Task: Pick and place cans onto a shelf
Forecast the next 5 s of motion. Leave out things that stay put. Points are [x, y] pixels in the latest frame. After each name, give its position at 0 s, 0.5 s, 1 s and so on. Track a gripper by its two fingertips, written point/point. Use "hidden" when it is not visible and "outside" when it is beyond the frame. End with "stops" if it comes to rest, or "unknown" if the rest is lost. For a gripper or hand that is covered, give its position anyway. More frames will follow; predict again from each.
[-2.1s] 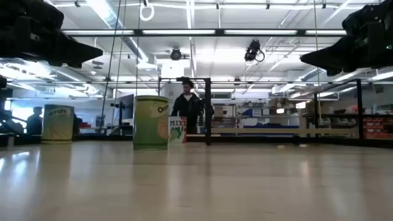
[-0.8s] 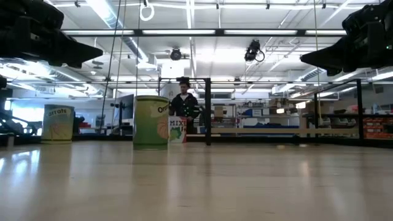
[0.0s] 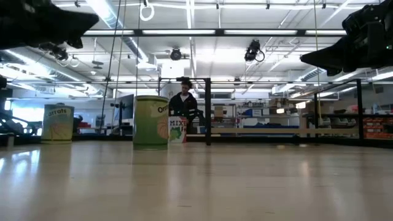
robot's left gripper: [99, 18]/[97, 16] [119, 25]/[118, 22] [142, 7]/[142, 4] outside outside outside outside outside outside outside [102, 0]/outside
robot's right gripper: [301, 61]/[300, 61] [301, 61]/[300, 61] [301, 61]/[300, 61] [307, 19]/[306, 22] outside outside [152, 44]/[163, 57] [129, 79]/[145, 88] [136, 84]/[150, 94] [143, 100]/[155, 107] [145, 111]/[156, 117]

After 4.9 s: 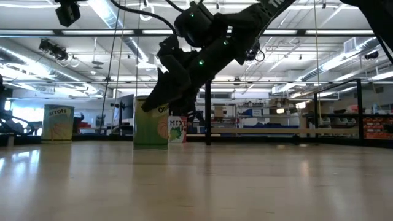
green oranges can: [151, 123] [144, 111] [195, 58] [246, 80] [247, 110] [249, 113] stops
robot's left gripper: outside [103, 1]/outside outside outside outside outside [130, 13]/[131, 11] [101, 63]/[110, 59] [78, 90]/[95, 93] [62, 103]/[73, 109] [65, 104]/[75, 109]
robot's right gripper: [144, 109]/[156, 115] [136, 93]/[151, 102] [198, 29]/[213, 40] [243, 81]/[259, 83] [234, 108]/[250, 109] [238, 109]/[256, 110] [239, 96]/[259, 98] [233, 46]/[250, 57] [240, 44]/[254, 54] stops

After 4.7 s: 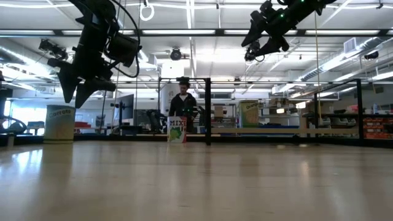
carrots can: [60, 124] [59, 124] [66, 123] [102, 121] [138, 118] [159, 118] [166, 118] [166, 118] [168, 119] [212, 50] [268, 83]
robot's left gripper: [66, 101]/[76, 107] [59, 109]/[68, 115] [70, 110]/[71, 110] [109, 82]/[109, 82] [144, 86]/[144, 86] [182, 75]/[186, 72] [130, 16]/[128, 11] [67, 10]/[63, 2] [69, 7]/outside outside outside
robot's right gripper: [242, 45]/[255, 55] [242, 46]/[255, 56] [241, 19]/[248, 33] outside outside [260, 2]/[243, 27] [205, 66]/[197, 79] [144, 82]/[158, 94] [151, 96]/[165, 104] [204, 33]/[208, 46] [259, 74]/[265, 77]

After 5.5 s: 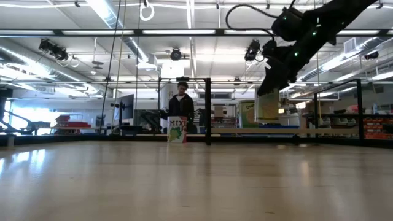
carrots can: [267, 104] [266, 110] [266, 110] [265, 110] [261, 111] stops
robot's right gripper: [257, 96]/[264, 97] [243, 84]/[252, 87] [278, 85]/[289, 92] [265, 95]/[278, 99] [249, 71]/[261, 78] [252, 86]/[253, 87] [241, 91]/[245, 93] [247, 101]/[247, 102] [253, 101]/[253, 101] [254, 101]/[254, 101] [248, 87]/[249, 88]

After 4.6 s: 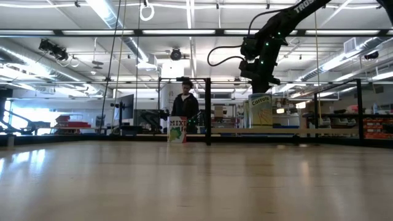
green and brown can: hidden hidden hidden hidden hidden hidden hidden hidden [289, 95] [287, 113] [284, 114]
robot's right gripper: [254, 101]/[254, 101] [244, 76]/[246, 77] outside outside outside outside outside [321, 60]/[303, 62] [291, 91]/[286, 89] [286, 109]/[285, 109] [280, 109]/[281, 108]

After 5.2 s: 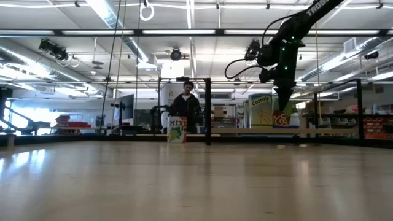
robot's left gripper: outside outside outside outside outside outside [174, 31]/[183, 20] [170, 82]/[172, 83] [175, 110]/[175, 113] [177, 116]/[177, 118] [172, 113]/[172, 113]
robot's right gripper: [280, 109]/[281, 108] [277, 110]/[282, 110] [275, 101]/[281, 100] [256, 38]/[261, 48] outside/[240, 10] outside outside outside/[296, 4] outside/[276, 11] outside/[275, 15] outside/[270, 7]

